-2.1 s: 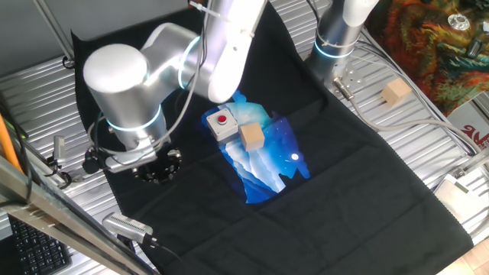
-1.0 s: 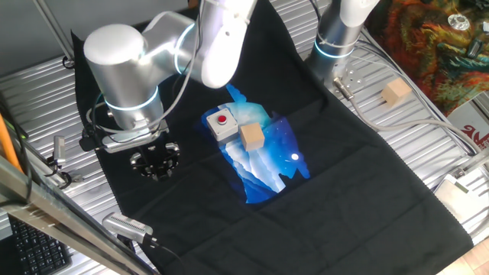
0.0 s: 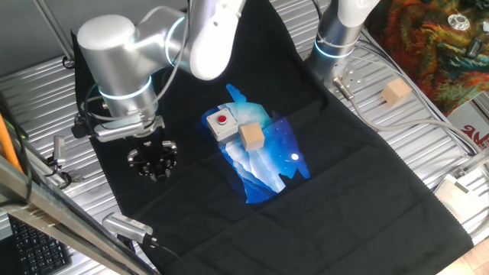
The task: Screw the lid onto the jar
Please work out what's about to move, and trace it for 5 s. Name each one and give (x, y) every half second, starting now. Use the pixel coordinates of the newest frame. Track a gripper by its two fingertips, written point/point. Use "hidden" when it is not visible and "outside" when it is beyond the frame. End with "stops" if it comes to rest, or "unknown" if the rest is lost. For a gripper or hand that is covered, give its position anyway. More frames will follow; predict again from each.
black jar lid: (160, 175) (159, 174) (159, 173) (159, 170) (158, 169) (158, 168) (157, 167) stops

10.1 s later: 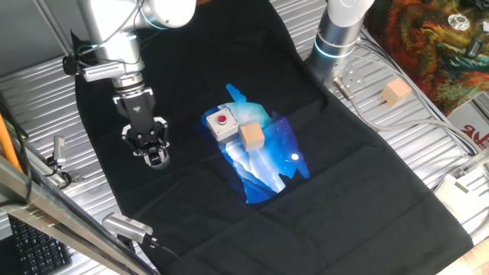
gripper: (160, 162)/(152, 165) (161, 162)/(153, 164) (161, 162)/(153, 164) (160, 162)/(153, 164) (163, 160)/(150, 165) (163, 159)/(149, 164) (158, 165)/(143, 170) (156, 175)/(141, 179) (153, 184)/(139, 187) (152, 186)/(141, 187) (153, 181)/(153, 181)

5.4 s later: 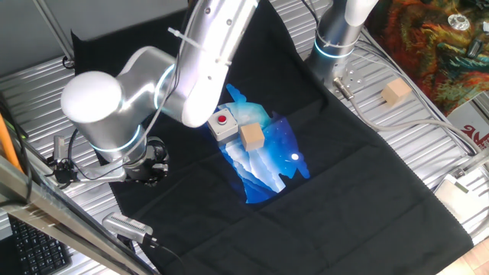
gripper: (153, 182)/(153, 182) (153, 183)/(153, 183) (153, 182)/(153, 182) (155, 181)/(155, 181) (159, 177)/(159, 177) (164, 171)/(164, 171) (168, 168)/(168, 168) (170, 166)/(170, 166) (170, 163)/(170, 163) (170, 159)/(170, 159) (169, 159)/(169, 159)

